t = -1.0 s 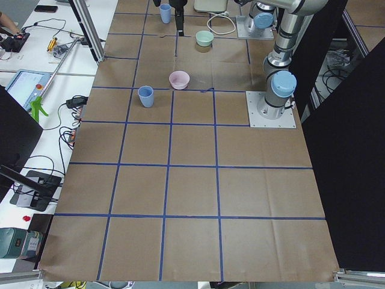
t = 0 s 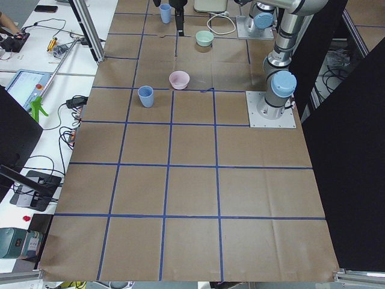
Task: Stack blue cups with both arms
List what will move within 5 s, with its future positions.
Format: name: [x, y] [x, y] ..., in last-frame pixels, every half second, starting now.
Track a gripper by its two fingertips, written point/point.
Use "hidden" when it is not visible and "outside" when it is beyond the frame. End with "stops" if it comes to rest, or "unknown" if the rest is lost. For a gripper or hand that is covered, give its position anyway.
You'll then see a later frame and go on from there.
blue cup: [146, 96] [146, 96] [146, 96] [146, 96] [146, 96] [146, 95] [147, 94] [147, 77] [150, 67] [153, 60] [157, 52]
right gripper: [181, 36]/[181, 33] [170, 46]/[170, 43] [159, 59]/[159, 54] [152, 77]/[152, 73] [146, 92]/[146, 88] [146, 89]/[147, 86] [147, 87]/[147, 85] [147, 70]/[147, 68] [150, 59]/[150, 57] [154, 53]/[154, 51] [158, 46]/[158, 44]

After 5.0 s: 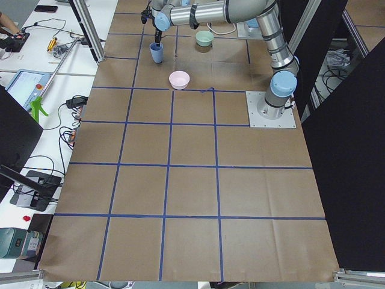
blue cup: hidden hidden hidden [149, 17] [150, 26] [152, 35] [154, 39] [156, 44] stops
right gripper: [158, 46]/[158, 44] [167, 45]/[167, 42] [177, 44]/[177, 41] [187, 42]/[187, 39] stops
left gripper: outside outside outside [149, 11]/[150, 10] [151, 20]/[152, 18] [153, 29]/[154, 27] [154, 33]/[156, 31] [152, 34]/[156, 29] outside outside outside

